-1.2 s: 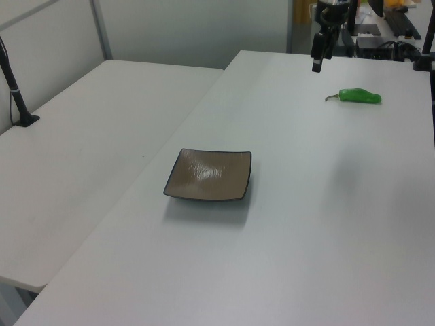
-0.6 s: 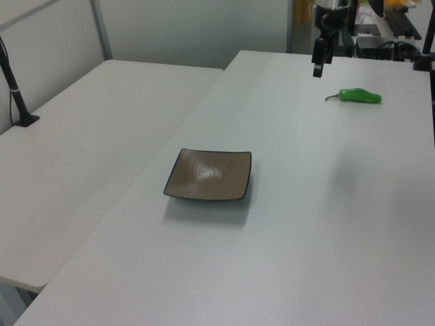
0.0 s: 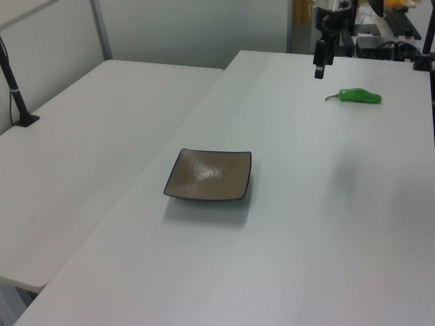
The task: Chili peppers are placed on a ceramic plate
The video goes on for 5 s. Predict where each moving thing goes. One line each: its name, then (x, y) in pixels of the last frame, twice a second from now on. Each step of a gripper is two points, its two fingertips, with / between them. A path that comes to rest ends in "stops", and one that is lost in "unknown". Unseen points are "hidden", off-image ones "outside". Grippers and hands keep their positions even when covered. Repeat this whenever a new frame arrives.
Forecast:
green chili pepper: (358, 96) (358, 96) (358, 96) (358, 96) (358, 96) (358, 95) (353, 92) (327, 89) (289, 103) (264, 116) (234, 124)
gripper: (327, 65)/(318, 77) (337, 61)/(331, 75) (350, 56)/(346, 71) (360, 63)/(357, 78) (359, 83)/(356, 98) (359, 93)/(357, 102) (357, 94)/(356, 99) (326, 91)/(325, 96) (291, 109)/(287, 113) (266, 121)/(260, 124) (235, 131)/(228, 133)

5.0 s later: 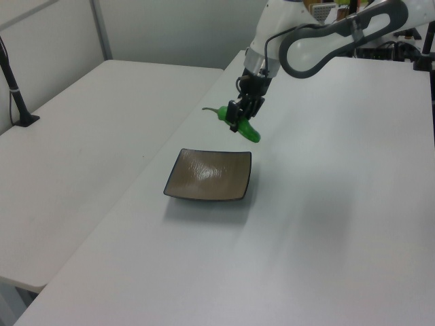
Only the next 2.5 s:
green chili pepper: (237, 123) (219, 149) (209, 174) stops
gripper: (238, 130)/(231, 132) (216, 157)/(207, 160) (220, 146)/(201, 151) (262, 124)/(249, 135) (306, 96)/(294, 110) (326, 67)/(313, 79)

